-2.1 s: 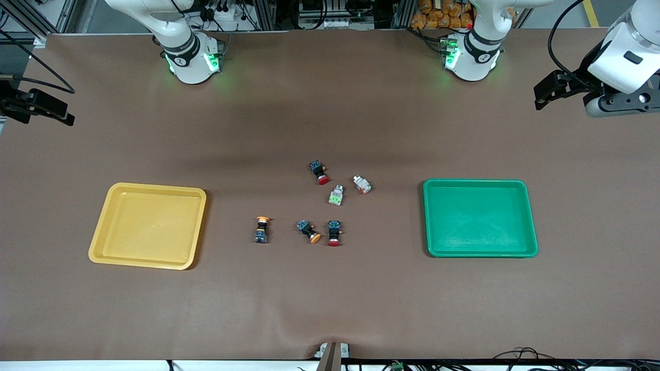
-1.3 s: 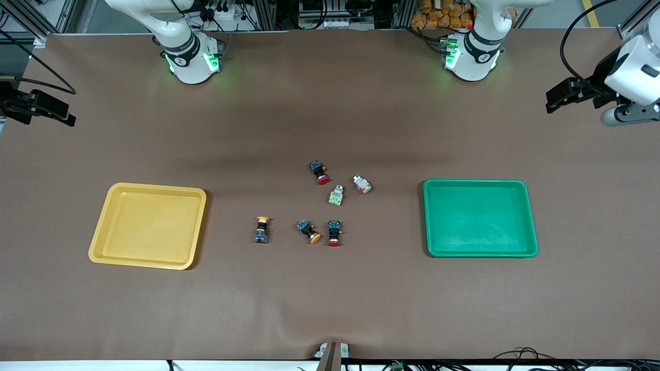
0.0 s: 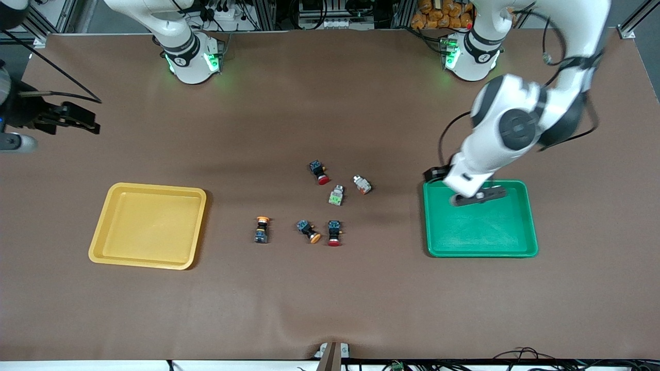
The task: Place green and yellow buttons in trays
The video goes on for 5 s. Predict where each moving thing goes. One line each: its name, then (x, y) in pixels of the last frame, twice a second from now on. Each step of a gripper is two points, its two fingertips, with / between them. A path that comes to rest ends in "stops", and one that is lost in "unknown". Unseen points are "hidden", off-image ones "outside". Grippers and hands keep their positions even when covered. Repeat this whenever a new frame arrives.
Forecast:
white push button: (362, 184) (362, 184) (362, 184) (362, 184) (369, 186) (384, 190) (416, 197) (475, 207) (492, 209) hidden (506, 216)
yellow-capped black push button: (308, 231) (308, 231) (308, 231) (308, 231) (308, 231) (308, 231) (308, 231) (308, 231) (308, 233) (265, 248) hidden
robot's left gripper: (428, 180)/(458, 173) (384, 182)/(410, 172) (370, 185)/(394, 174) (362, 191)/(384, 178) (352, 190)/(370, 178) (365, 195)/(373, 190) (411, 203)/(419, 199) (475, 215)/(485, 212) (488, 214)/(499, 212) (496, 214)/(513, 212) (460, 213)/(488, 209)
robot's right gripper: (59, 131)/(99, 130) (84, 148)/(123, 144) (121, 173)/(157, 168) (192, 203)/(224, 194) (220, 215)/(249, 206) (236, 222)/(264, 213) (279, 238)/(301, 220) (303, 237)/(322, 218) (305, 238)/(314, 230) (274, 256)/(285, 249) (192, 245)/(204, 239)

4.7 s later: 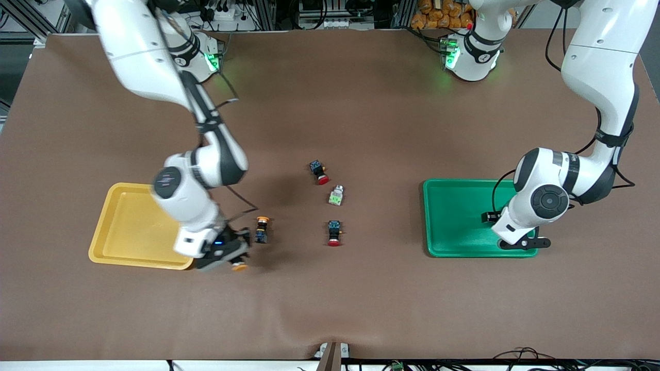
white and green push button: (336, 195) (336, 195) (336, 195) hidden hidden hidden hidden hidden hidden hidden (462, 221)
yellow-capped black push button: (234, 258) hidden (145, 221) (145, 221) (145, 221) (145, 221) (145, 221) hidden hidden (145, 221) (145, 221)
yellow-capped black push button: (262, 230) (262, 230) (262, 230) (262, 230) (262, 230) (262, 230) (258, 232) (216, 232) (179, 233) (161, 234) (161, 234)
robot's left gripper: (490, 215)/(516, 213) (433, 205)/(461, 200) (360, 186)/(388, 179) (332, 187)/(359, 183) (322, 192)/(349, 191) (323, 194)/(346, 194) (338, 204)/(350, 204) (393, 216)/(406, 215) (451, 220)/(464, 220) (453, 221)/(478, 221) (475, 225)/(509, 224)
robot's right gripper: (234, 262)/(246, 256) (165, 234)/(177, 229) (133, 228)/(152, 218) (188, 239)/(211, 224) (242, 237)/(267, 230) (255, 233)/(279, 231) (259, 235)/(268, 234) (218, 237)/(227, 234) (158, 229)/(171, 224) (111, 221)/(140, 209) (70, 183)/(103, 171)

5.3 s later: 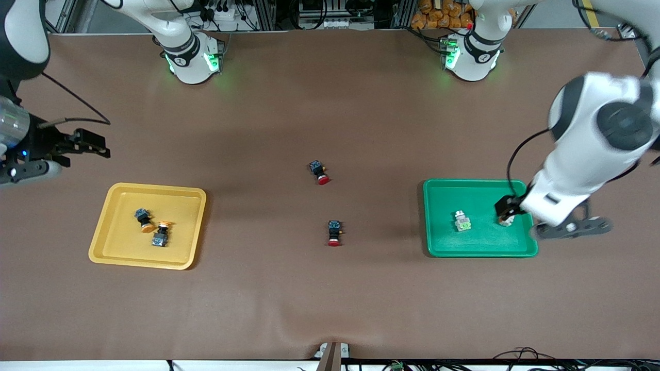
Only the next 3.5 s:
robot's left gripper: (504, 217)/(543, 212) (535, 186)/(578, 180) (560, 138)/(605, 134) (556, 109)/(601, 106) (556, 100)/(601, 97) (554, 102)/(598, 99) (549, 107)/(594, 105) (550, 108)/(594, 106)
robot's right gripper: (70, 163)/(107, 154) (54, 134)/(91, 129) (49, 122)/(89, 119) (23, 114)/(64, 113) (19, 114)/(57, 113) (28, 117)/(66, 115) stops

